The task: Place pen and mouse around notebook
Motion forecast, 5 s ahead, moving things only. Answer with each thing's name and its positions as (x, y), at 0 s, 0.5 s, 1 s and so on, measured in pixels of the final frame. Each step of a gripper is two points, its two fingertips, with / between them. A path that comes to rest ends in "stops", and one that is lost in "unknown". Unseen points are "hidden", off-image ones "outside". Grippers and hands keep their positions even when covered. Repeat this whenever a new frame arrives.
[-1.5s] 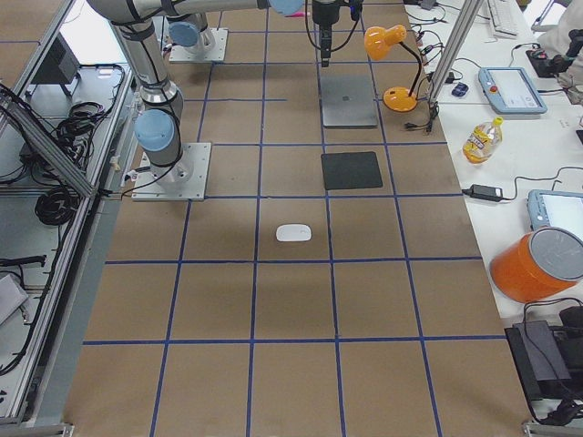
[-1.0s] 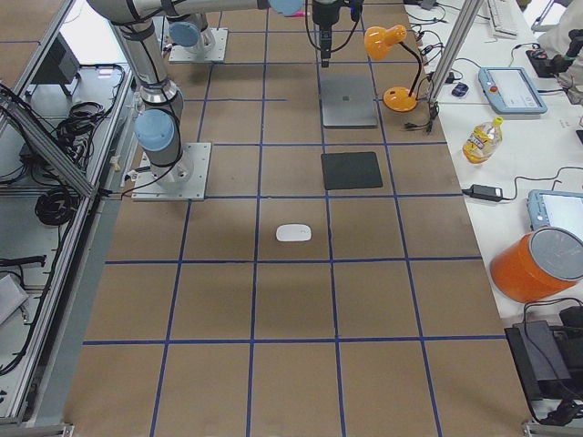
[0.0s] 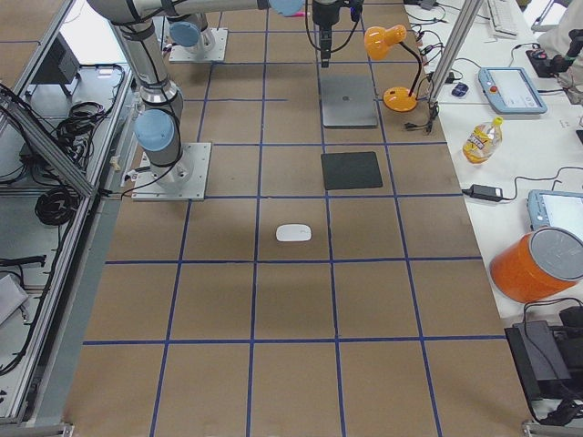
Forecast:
white computer mouse: (293, 233) (293, 233) (293, 233) (293, 233) (293, 233) (293, 233) (293, 233) (293, 233) (303, 227) (322, 205) (336, 187)
right gripper: (325, 67)/(325, 63) (324, 103)/(324, 98) (323, 139)/(323, 133) (322, 175)/(322, 168) (311, 213)/(311, 204) (302, 239)/(302, 228) (300, 242)/(300, 229) (297, 245)/(297, 230) (306, 237)/(306, 223) (326, 215)/(325, 201) (340, 196)/(339, 183)

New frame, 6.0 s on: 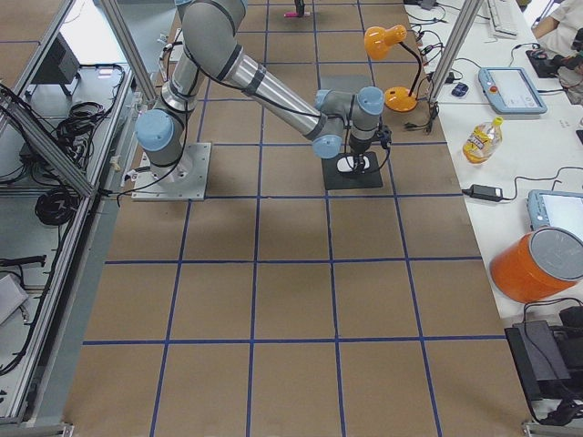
pink pen: (296, 15) (296, 13) (296, 11) (297, 10) (297, 10) (299, 10) (307, 12) (311, 22) (313, 42) (311, 61) (308, 78)
right gripper: (357, 172)/(356, 160) (356, 174)/(356, 162) (356, 176)/(355, 163) (357, 157)/(357, 147) (339, 108)/(340, 100) (324, 67)/(324, 61) (325, 62)/(325, 57) stops
left gripper: (300, 17)/(300, 13) (301, 15)/(299, 11) (302, 14)/(299, 10) (303, 14)/(300, 10) (303, 14)/(301, 9) (306, 13)/(303, 9) (312, 13)/(309, 9) (317, 22)/(313, 19) (318, 42)/(313, 39) (316, 58)/(310, 56) (314, 73)/(306, 72)

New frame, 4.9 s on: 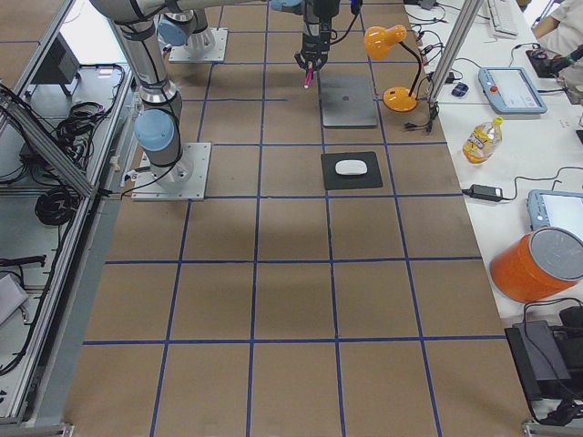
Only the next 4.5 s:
pink pen: (309, 76) (306, 86) (302, 91) (298, 97) stops
left gripper: (314, 71)/(307, 70) (312, 80)/(304, 79) (313, 84)/(300, 82) (314, 87)/(297, 86) (318, 77)/(299, 75) (326, 50)/(308, 48) (331, 26)/(315, 24) outside outside outside

